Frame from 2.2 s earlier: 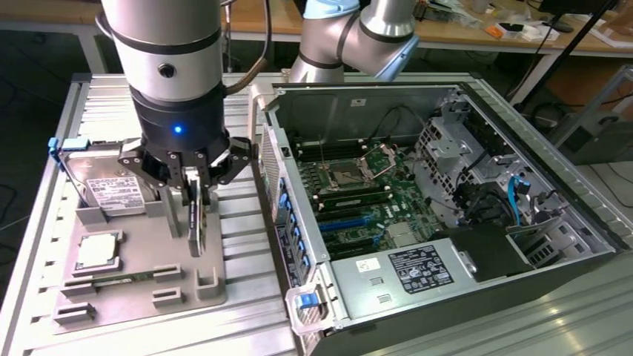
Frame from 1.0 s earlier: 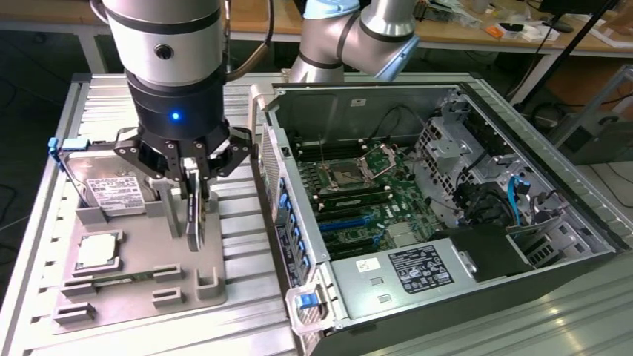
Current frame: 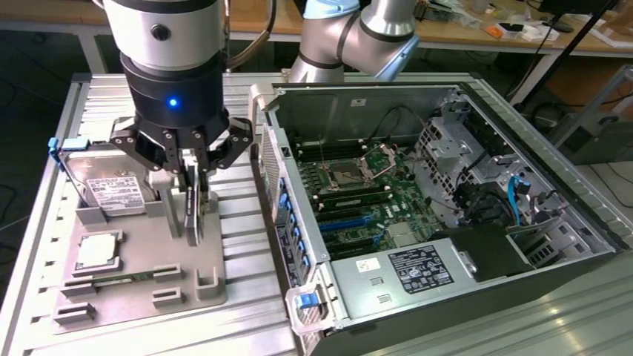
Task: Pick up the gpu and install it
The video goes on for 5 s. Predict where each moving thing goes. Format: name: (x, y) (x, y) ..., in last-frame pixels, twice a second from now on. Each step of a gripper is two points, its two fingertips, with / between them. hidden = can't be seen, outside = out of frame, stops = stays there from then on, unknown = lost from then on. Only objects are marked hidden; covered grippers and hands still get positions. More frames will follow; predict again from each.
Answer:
graphics card: (193, 197) (191, 193) (191, 189) (190, 185) (190, 180) (189, 176) (188, 172) (188, 168) (187, 164) (187, 160) (186, 156)
gripper: (202, 184)/(187, 185) (201, 181)/(186, 181) (201, 176)/(185, 177) (200, 172)/(184, 173) (200, 168)/(183, 168) (199, 164)/(183, 164) (198, 159)/(182, 160) (198, 156)/(181, 156) (197, 152)/(180, 152) (197, 147)/(179, 147) (196, 144)/(179, 144)

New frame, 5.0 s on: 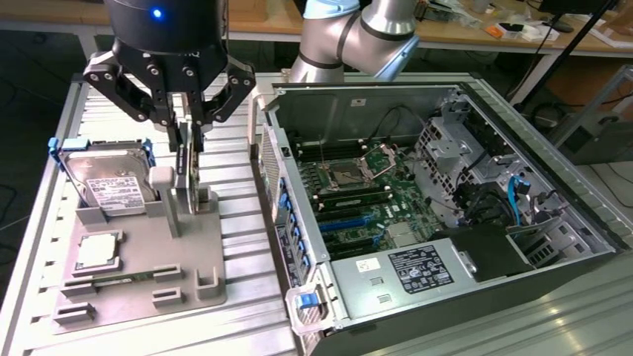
graphics card: (186, 156) (186, 154) (186, 153) (186, 153) (187, 153) (191, 153) (197, 152) (203, 151) (209, 150) (213, 150) (218, 149)
gripper: (196, 144)/(179, 144) (196, 142)/(178, 142) (196, 142)/(178, 142) (196, 142)/(178, 142) (197, 141)/(179, 142) (202, 141)/(185, 141) (208, 141)/(191, 141) (214, 140)/(197, 140) (219, 140)/(202, 140) (224, 140)/(207, 140) (227, 139)/(211, 140)

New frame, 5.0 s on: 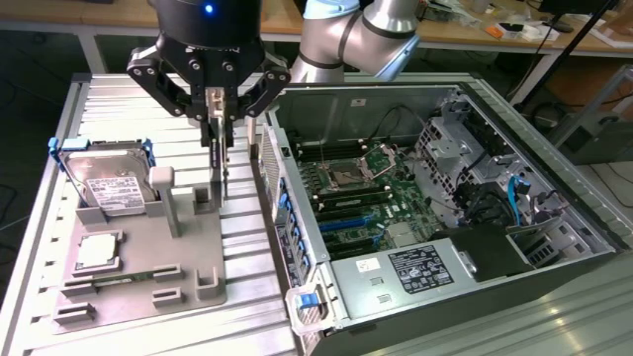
graphics card: (218, 149) (221, 149) (227, 148) (236, 148) (245, 147) (258, 147) (273, 145) (279, 145) (286, 145) (294, 144) (302, 144)
gripper: (227, 139)/(211, 140) (231, 139)/(214, 139) (235, 139)/(218, 139) (239, 139)/(223, 139) (249, 138)/(233, 138) (265, 137)/(249, 137) (279, 136)/(263, 136) (285, 135)/(270, 135) (291, 135)/(277, 135) (298, 134)/(284, 135) (305, 134)/(291, 134)

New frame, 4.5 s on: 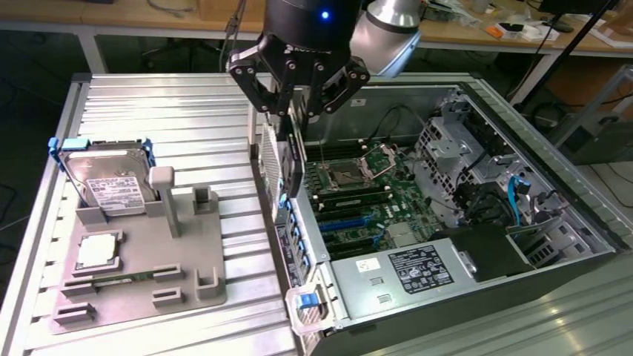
graphics card: (294, 144) (302, 144) (309, 143) (317, 143) (325, 142) (331, 142) (337, 141) (342, 140) (348, 140) (354, 139) (360, 138)
gripper: (298, 134)/(284, 135) (305, 134)/(291, 134) (313, 133)/(298, 133) (322, 133)/(308, 133) (329, 132)/(315, 132) (336, 132)/(323, 132) (342, 131)/(329, 131) (348, 131)/(335, 131) (354, 131)/(341, 131) (360, 130)/(347, 130) (366, 130)/(353, 130)

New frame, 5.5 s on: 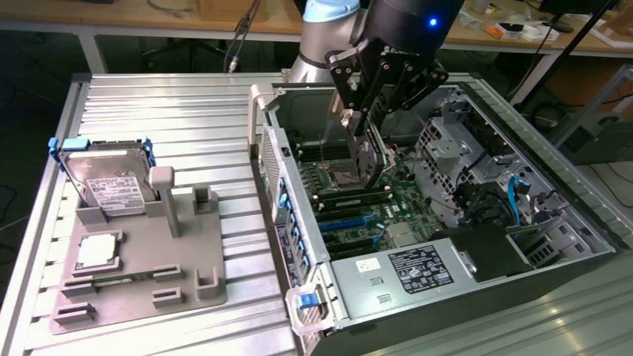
graphics card: (366, 138) (374, 138) (380, 137) (386, 136) (390, 136) (395, 135) (400, 135) (405, 134) (410, 134) (414, 133) (418, 132)
gripper: (373, 129)/(360, 129) (381, 129)/(368, 129) (387, 128)/(375, 128) (392, 128)/(380, 128) (397, 128)/(385, 128) (403, 127)/(391, 127) (409, 127)/(397, 127) (414, 127)/(402, 126) (419, 126)/(408, 126) (426, 126)/(415, 126) (431, 125)/(420, 125)

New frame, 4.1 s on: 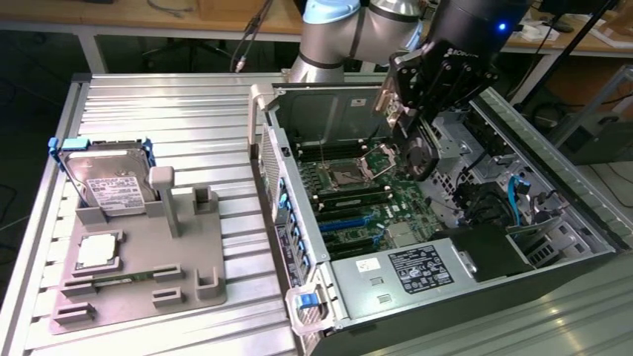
graphics card: (411, 133) (415, 133) (418, 132) (422, 132) stops
gripper: (421, 126)/(409, 126) (427, 126)/(416, 126) (431, 125)/(420, 125) (431, 125)/(420, 125) (431, 125)/(420, 125) stops

